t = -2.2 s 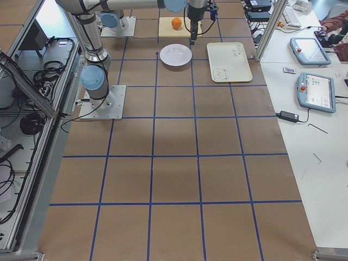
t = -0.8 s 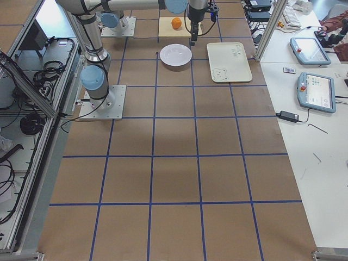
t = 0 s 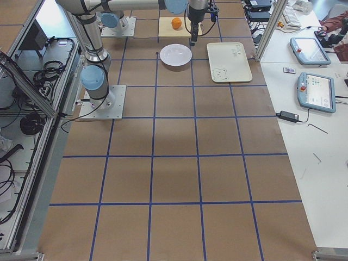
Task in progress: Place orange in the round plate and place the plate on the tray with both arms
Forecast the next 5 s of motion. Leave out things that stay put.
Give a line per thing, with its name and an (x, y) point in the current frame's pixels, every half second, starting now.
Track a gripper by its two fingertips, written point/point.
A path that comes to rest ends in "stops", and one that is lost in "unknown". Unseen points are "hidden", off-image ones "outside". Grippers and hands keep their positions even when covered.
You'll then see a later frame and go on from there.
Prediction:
orange: (176, 23) (176, 23) (176, 23) (176, 23) (175, 23) (174, 24) (175, 25) (172, 40) (171, 48) (172, 52) (173, 57)
left gripper: outside outside outside (171, 19)/(172, 16) (172, 22)/(172, 18) (173, 25)/(173, 21) (176, 27)/(176, 22) (174, 42)/(174, 37) outside outside outside

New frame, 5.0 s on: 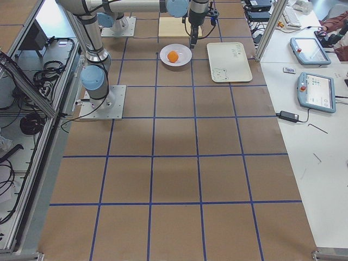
white round plate: (176, 55) (176, 55) (176, 55) (176, 55) (176, 55) (176, 55) (176, 55) (179, 53) (185, 48) (197, 43) (207, 45)
right gripper: (192, 49)/(192, 45) (192, 57)/(191, 53) (191, 65)/(190, 61) (190, 72)/(190, 67) (190, 72)/(190, 68) (188, 70)/(188, 66) (186, 68)/(186, 64) (187, 64)/(187, 61) (192, 59)/(191, 56) (204, 56)/(203, 53) (214, 58)/(213, 55)

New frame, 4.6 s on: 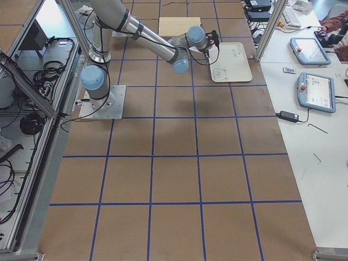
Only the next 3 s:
white round plate: (200, 42) (208, 46) (217, 49) (225, 52) (226, 54) stops
right gripper: (207, 55)/(206, 53) (216, 59)/(215, 56) (224, 62)/(223, 59) (233, 66)/(232, 63) (235, 67)/(233, 63) (236, 68)/(234, 63) (229, 62)/(228, 57)

